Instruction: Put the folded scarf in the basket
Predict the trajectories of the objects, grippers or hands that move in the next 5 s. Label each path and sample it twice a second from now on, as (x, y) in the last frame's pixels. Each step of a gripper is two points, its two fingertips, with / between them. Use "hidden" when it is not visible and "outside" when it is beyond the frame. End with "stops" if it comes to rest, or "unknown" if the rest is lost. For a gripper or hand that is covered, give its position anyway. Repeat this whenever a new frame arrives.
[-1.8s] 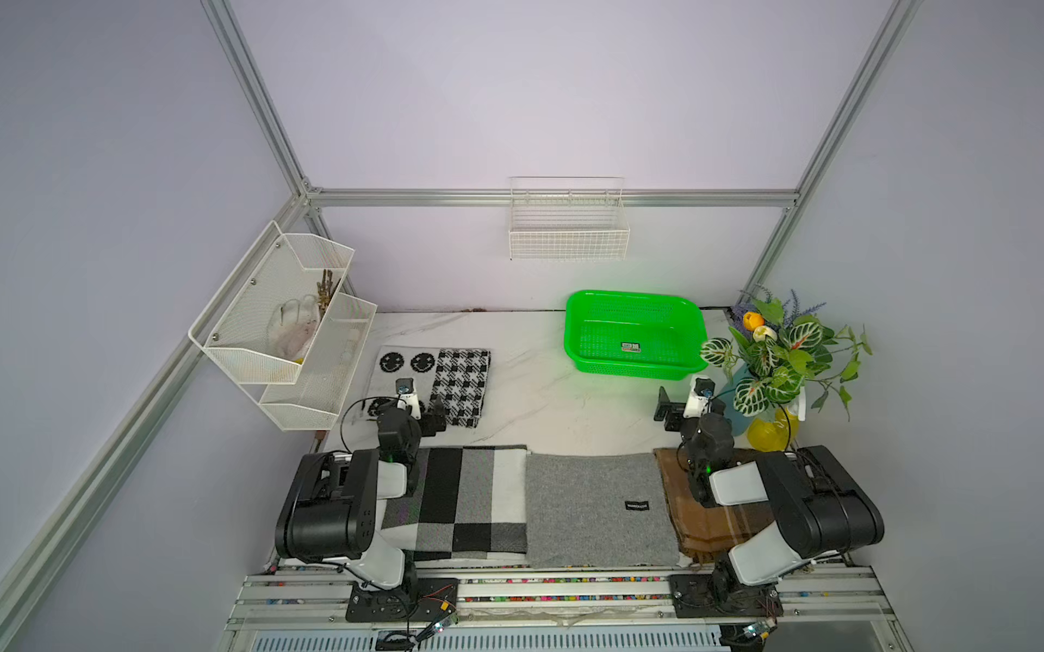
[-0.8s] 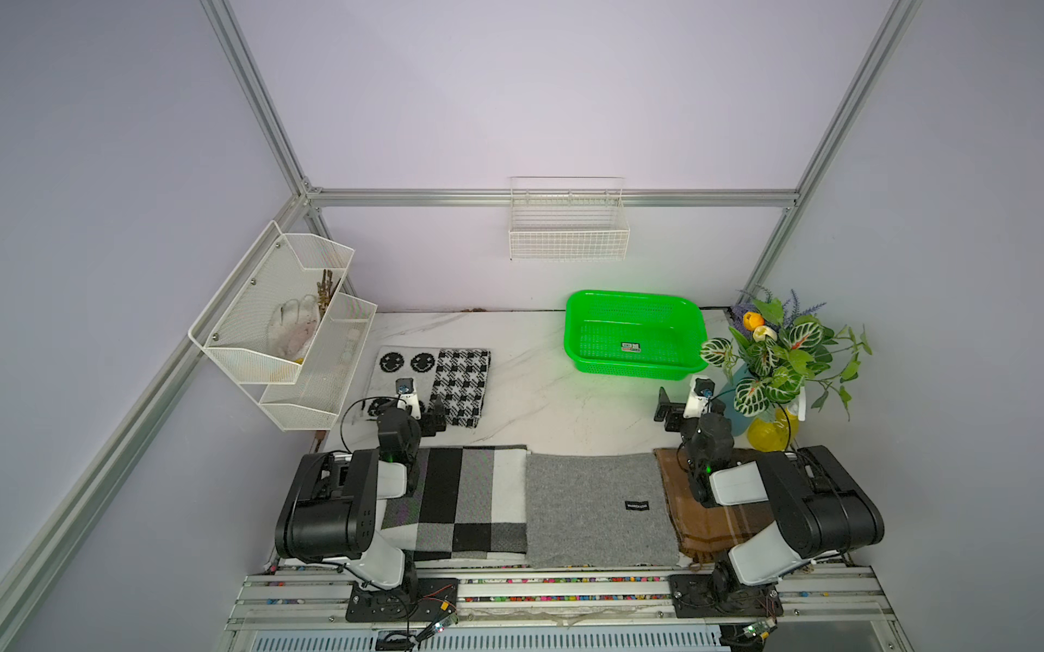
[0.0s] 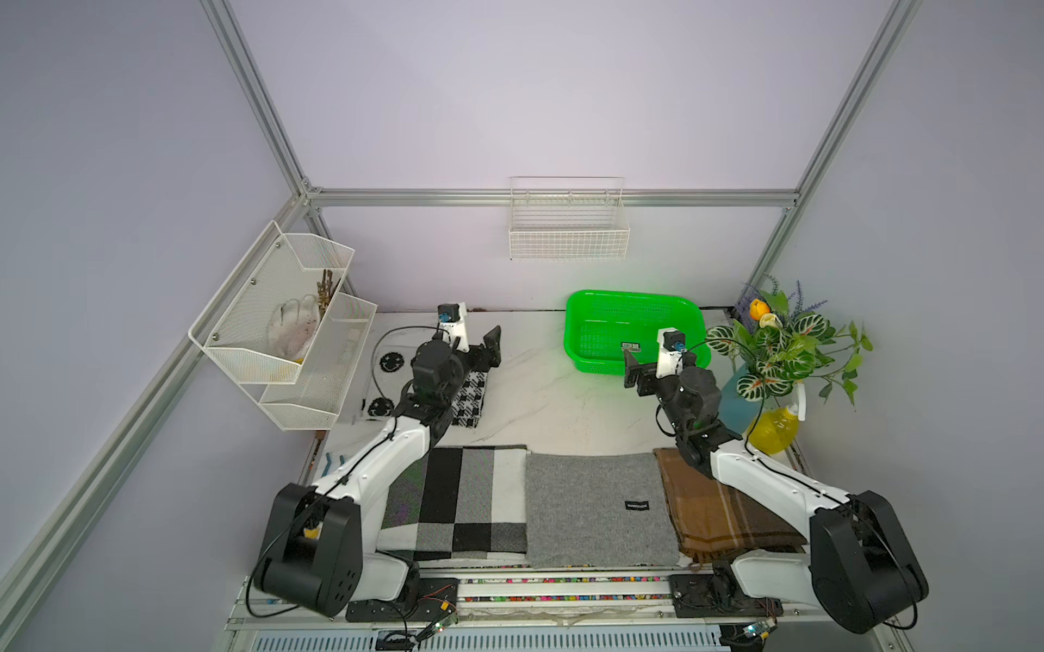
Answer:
green plastic basket: (636, 333) (636, 333) (636, 333) (637, 333) (639, 334) (639, 334) (646, 334) (600, 348) (579, 358) stops
robot's left gripper: (466, 327)/(500, 329) (533, 344)/(554, 337) (552, 330)/(569, 324) (564, 336)/(574, 333) (567, 338)/(572, 336) (569, 342)/(576, 339) (574, 345)/(576, 344) (533, 362)/(535, 361) (506, 378)/(508, 377) (500, 387)/(509, 382) (476, 400)/(492, 394)
robot's right gripper: (627, 351)/(669, 345) (620, 359)/(659, 354) (618, 359)/(655, 353) (620, 363)/(656, 357) (624, 365)/(659, 359) (622, 368)/(656, 362) (623, 370)/(657, 364) (617, 377)/(649, 371) (616, 392)/(648, 386) (615, 404)/(647, 398) (622, 421)/(651, 418)

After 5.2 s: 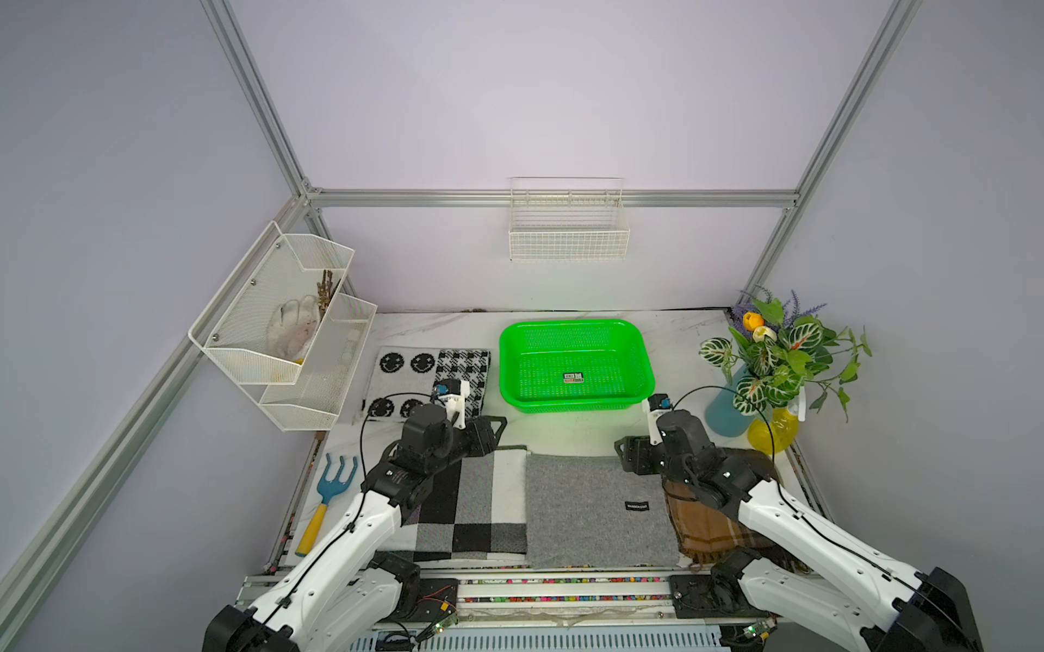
folded gray scarf: (599, 510) (599, 510) (599, 510) (599, 510) (596, 507) (574, 495) (576, 493) (581, 491) (577, 466) (573, 393) (572, 383)
robot's left gripper: (488, 423)/(505, 420) (513, 484)/(532, 485) (526, 501)/(546, 504) (543, 501)/(563, 503) (554, 497)/(556, 497) (524, 490)/(531, 490) (531, 486)/(546, 486) (542, 484)/(544, 484) (543, 458)/(545, 458) (547, 383)/(549, 383) (541, 344)/(543, 343)
robot's right gripper: (616, 444)/(645, 443) (624, 467)/(655, 470) (624, 481)/(653, 484) (622, 476)/(651, 479) (621, 477)/(651, 479) (613, 487)/(643, 488) (599, 487)/(626, 487) (614, 484)/(617, 484) (609, 450)/(612, 450) (594, 382)/(598, 382) (594, 338)/(598, 338)

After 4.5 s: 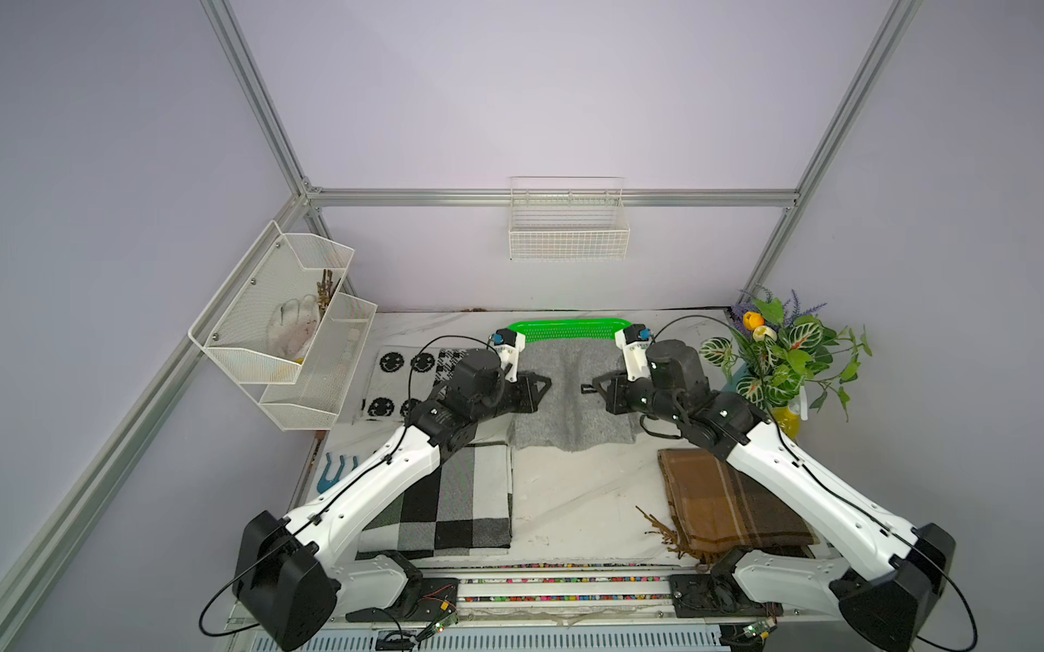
folded gray scarf: (573, 393) (572, 383) (571, 373) (571, 365) (567, 368) stops
robot's left gripper: (547, 383)/(549, 383) (541, 344)/(543, 343) (545, 354)/(546, 353) (541, 361)/(543, 360) (536, 365)/(541, 364) (523, 367)/(538, 364) (513, 354)/(530, 352) (520, 349)/(538, 348) (491, 374)/(509, 372) (474, 420)/(481, 419) (472, 437)/(477, 436)
robot's right gripper: (594, 382)/(598, 382) (594, 338)/(598, 338) (589, 350)/(592, 350) (597, 360)/(600, 360) (599, 369)/(610, 368) (599, 364)/(617, 362) (602, 362)/(621, 359) (588, 353)/(609, 349) (560, 426)/(580, 418) (514, 490)/(532, 478) (497, 496)/(518, 485)

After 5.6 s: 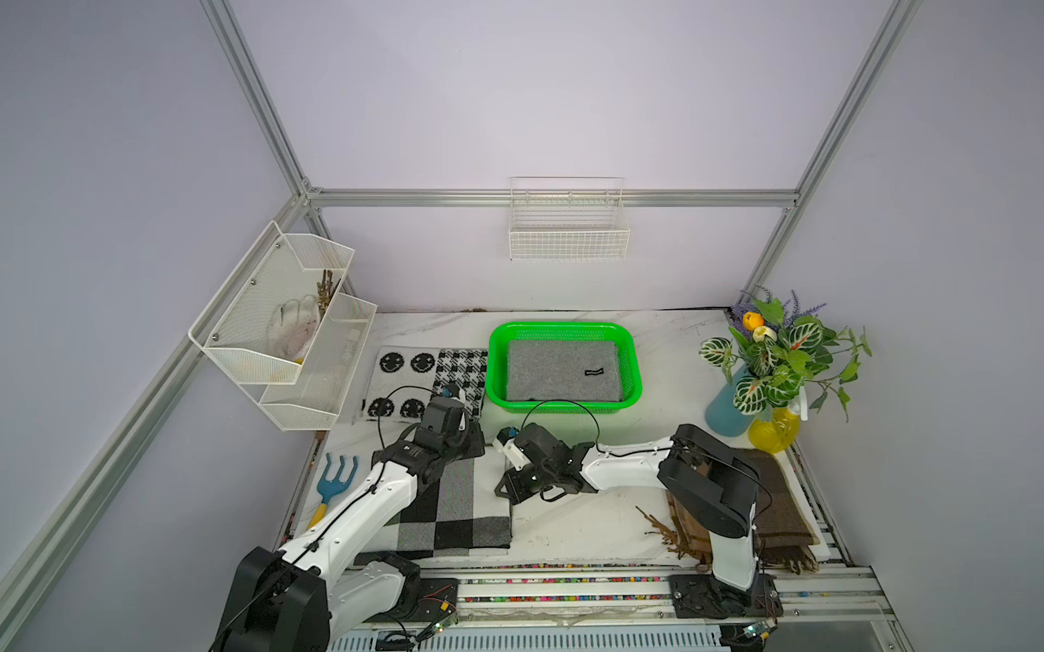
black, gray and white checkered scarf: (439, 500) (495, 490) (531, 484) (537, 482) (537, 482) (537, 482) (537, 483) (540, 487) (546, 480) (553, 467) (557, 396)
robot's left gripper: (475, 435)/(480, 434) (481, 445)/(489, 443) (469, 459)/(486, 456) (460, 466)/(482, 462) (467, 472)/(489, 468) (485, 474)/(503, 470) (496, 475)/(507, 473) (510, 476)/(512, 476) (521, 453)/(523, 453) (520, 450)/(523, 450) (531, 384)/(534, 384)
robot's right gripper: (498, 491)/(500, 490) (563, 479)/(565, 479) (595, 478)/(597, 477) (592, 480)/(603, 479) (586, 481)/(601, 480) (577, 481)/(591, 479) (575, 480)/(584, 479) (575, 481)/(578, 481) (579, 464)/(582, 464) (585, 460)/(588, 460) (580, 388)/(585, 386)

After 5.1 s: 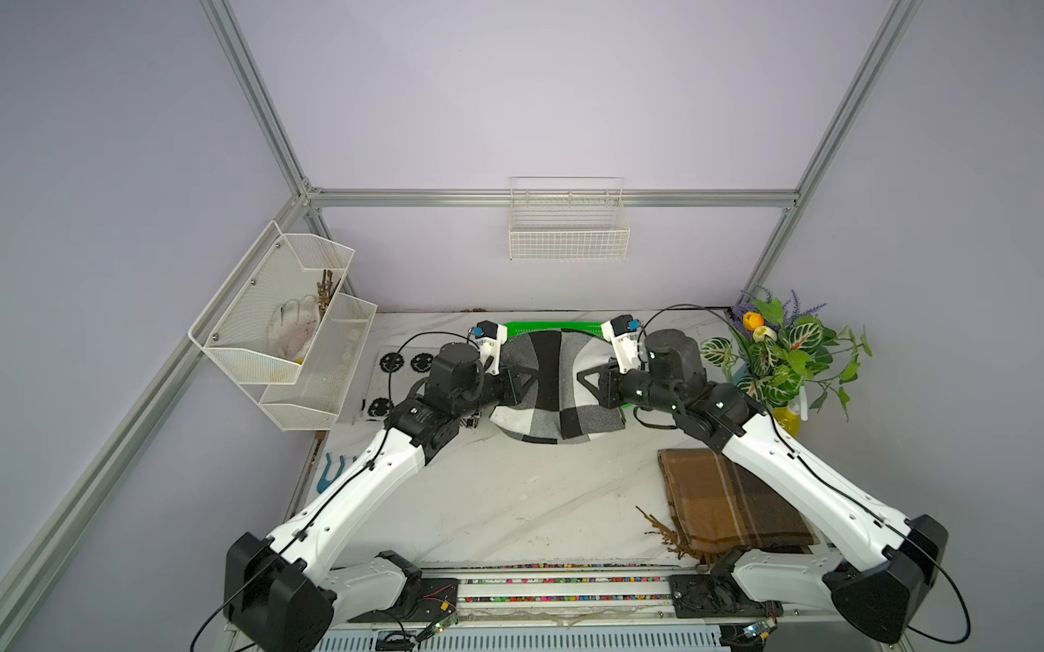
black, gray and white checkered scarf: (558, 386) (563, 364) stops
brown plaid fringed scarf: (732, 505) (732, 505) (732, 505) (732, 505) (732, 505) (732, 505) (732, 505) (732, 505) (732, 505) (732, 505) (664, 499)
robot's left gripper: (533, 374)/(536, 374) (541, 344)/(543, 343) (533, 357)/(535, 356) (529, 361)/(532, 360) (519, 363)/(532, 359) (520, 367)/(538, 367) (572, 461)/(593, 469) (637, 492)/(662, 501) (667, 499)/(693, 507) (687, 510)/(690, 511) (601, 496)/(602, 496)
robot's right gripper: (579, 375)/(584, 375) (589, 343)/(593, 343) (588, 355)/(592, 356) (596, 360)/(607, 361) (605, 361)/(625, 360) (600, 362)/(622, 358) (625, 410)/(641, 407) (636, 417)/(656, 414) (640, 414)/(661, 412) (639, 413)/(660, 411) (630, 420)/(649, 416)

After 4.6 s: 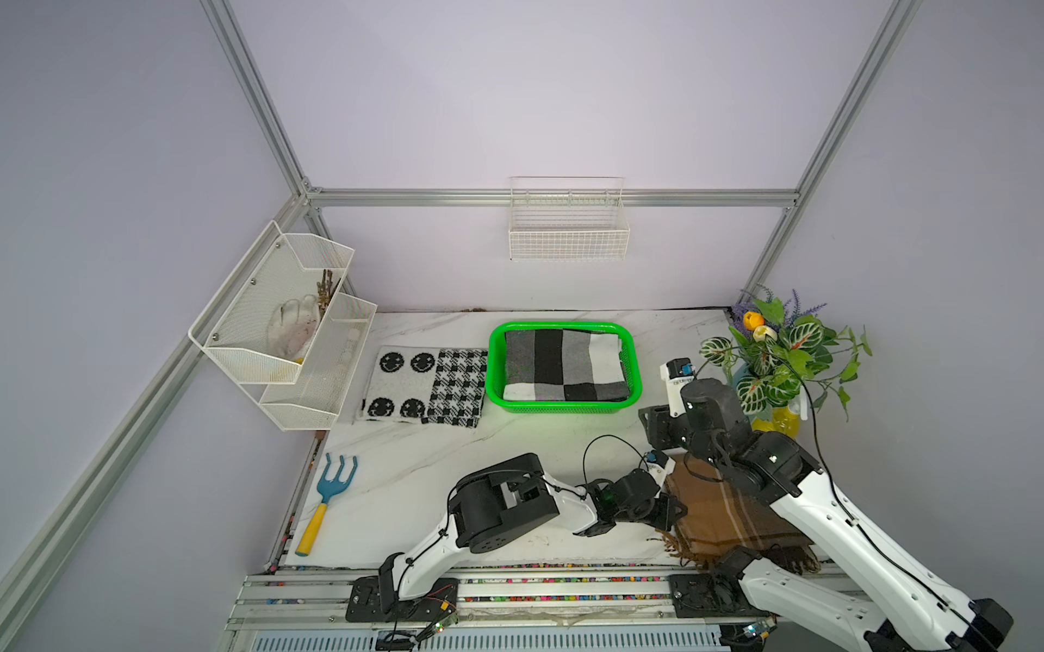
brown plaid fringed scarf: (732, 505) (647, 497) (587, 486) (563, 478) (564, 478) (562, 478) (561, 479) (561, 467) (559, 428) (559, 358) (561, 324)
robot's left gripper: (685, 511)/(685, 511) (589, 498)/(590, 499) (530, 481)/(531, 481) (510, 483)/(523, 482) (510, 478)/(531, 475) (517, 476)/(534, 474) (533, 477)/(535, 476) (533, 456)/(534, 456) (534, 416)/(536, 416) (536, 337)/(537, 337) (545, 304)/(546, 303)
robot's right gripper: (639, 412)/(660, 410) (626, 424)/(644, 421) (614, 447)/(640, 445) (597, 463)/(622, 461) (590, 463)/(614, 461) (581, 466)/(598, 464) (582, 471)/(584, 471) (581, 452)/(583, 452) (579, 416)/(581, 415) (574, 337)/(576, 337) (570, 303)/(572, 303)

